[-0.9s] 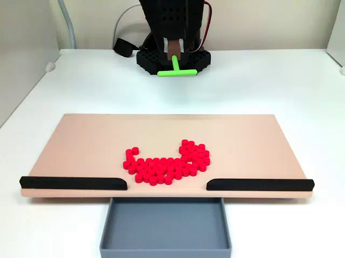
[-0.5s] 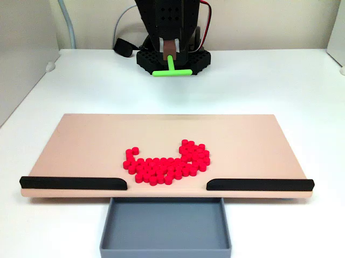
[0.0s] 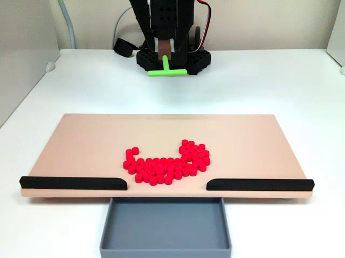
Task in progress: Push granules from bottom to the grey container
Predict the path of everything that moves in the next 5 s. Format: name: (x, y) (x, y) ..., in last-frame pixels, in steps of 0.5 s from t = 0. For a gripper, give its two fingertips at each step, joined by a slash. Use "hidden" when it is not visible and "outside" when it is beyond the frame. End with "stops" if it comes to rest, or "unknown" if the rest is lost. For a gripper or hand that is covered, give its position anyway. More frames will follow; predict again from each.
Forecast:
green T-shaped pusher with brown handle: (166, 61) (166, 61) (164, 60) (163, 60) (166, 61) (176, 75) (185, 98) (186, 117) (185, 121) (185, 124) (188, 130)
black robot gripper: (156, 51)/(173, 51) (156, 51)/(173, 51) (155, 51)/(172, 51) (154, 51)/(171, 51) (157, 51)/(173, 51) (167, 66)/(184, 66) (176, 87)/(194, 87) (177, 106)/(194, 106) (176, 111)/(193, 111) (177, 113)/(194, 113) (179, 119)/(196, 119)

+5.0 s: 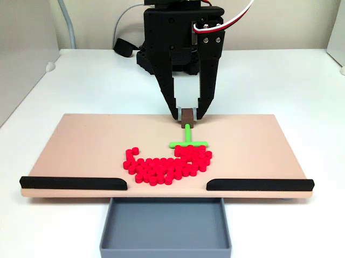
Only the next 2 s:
green T-shaped pusher with brown handle: (188, 130) (189, 138) (189, 132) (182, 90) (173, 54)
black robot gripper: (179, 119)/(196, 119) (180, 126)/(198, 126) (179, 120)/(197, 120) (172, 78)/(190, 77) (163, 45)/(181, 45)

